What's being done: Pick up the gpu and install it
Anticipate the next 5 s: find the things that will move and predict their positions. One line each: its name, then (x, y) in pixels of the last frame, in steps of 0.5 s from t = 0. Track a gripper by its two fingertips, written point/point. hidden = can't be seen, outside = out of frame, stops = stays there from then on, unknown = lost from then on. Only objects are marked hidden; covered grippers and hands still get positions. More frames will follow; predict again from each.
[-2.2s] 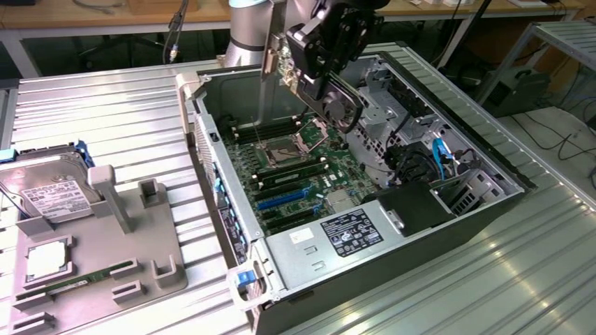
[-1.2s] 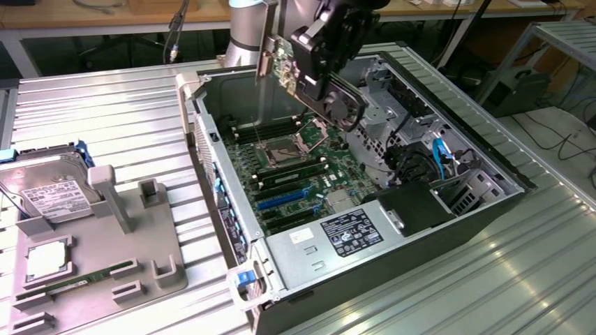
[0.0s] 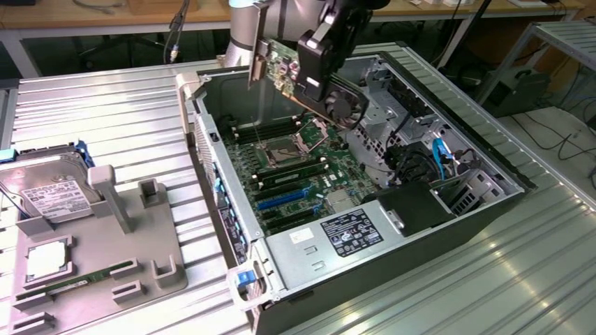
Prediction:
gripper: (320, 90)/(314, 97) (320, 91)/(314, 98) (319, 91)/(314, 98) (319, 91)/(314, 99) (320, 91)/(316, 99) (323, 91)/(321, 100) (326, 91)/(324, 100) stops

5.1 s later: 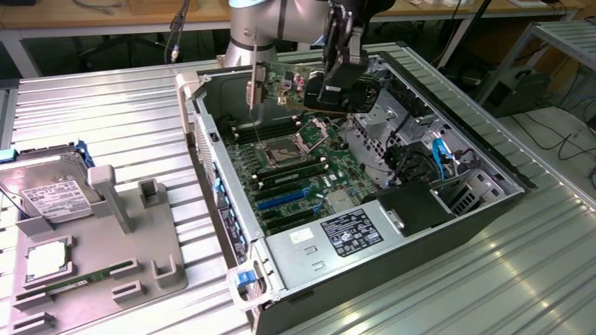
graphics card with black fan: (312, 88) (312, 90) (312, 90) (312, 92) (312, 94) (311, 98) (310, 101) (309, 105) (308, 108) (307, 112) (306, 115)
gripper: (325, 90)/(326, 100) (325, 90)/(327, 100) (325, 90)/(327, 100) (324, 90)/(327, 100) (323, 91)/(328, 101) (323, 94)/(328, 104) (321, 97)/(327, 106) (320, 100)/(326, 110) (319, 104)/(325, 114) (319, 107)/(324, 117) (318, 110)/(323, 120)

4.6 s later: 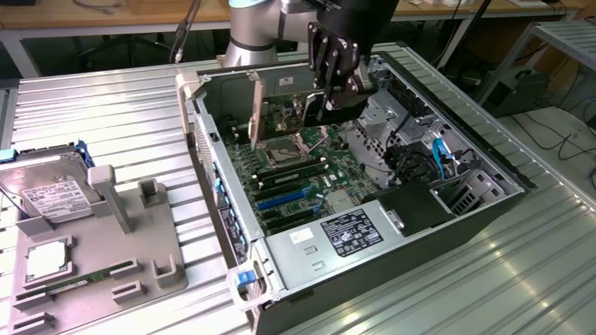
graphics card with black fan: (306, 113) (305, 115) (305, 118) (304, 122) (303, 126) (302, 129) (301, 133) (300, 136) (299, 138) (299, 141) (299, 144)
gripper: (318, 108)/(324, 117) (318, 111)/(323, 120) (317, 113)/(322, 122) (317, 116)/(322, 125) (316, 119)/(321, 128) (315, 123)/(320, 132) (314, 126)/(319, 136) (314, 129)/(319, 139) (313, 132)/(318, 141) (312, 134)/(317, 143) (312, 137)/(317, 146)

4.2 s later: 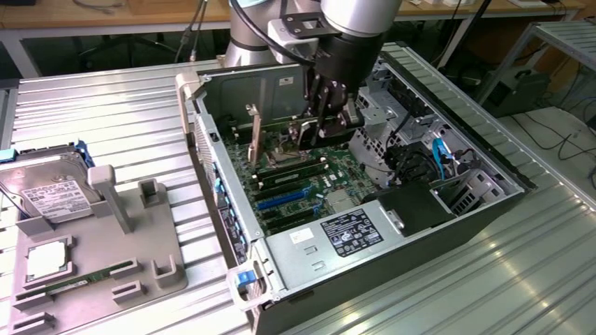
graphics card with black fan: (299, 139) (299, 142) (298, 145) (298, 148) (298, 152) (296, 156) (295, 160) (293, 163) (291, 166) (287, 170) (282, 175)
gripper: (313, 132)/(318, 142) (312, 136)/(317, 145) (312, 138)/(317, 147) (313, 140)/(318, 149) (313, 143)/(318, 152) (310, 148)/(315, 157) (309, 151)/(313, 160) (307, 153)/(312, 162) (305, 155)/(310, 164) (304, 158)/(308, 167) (299, 164)/(304, 172)

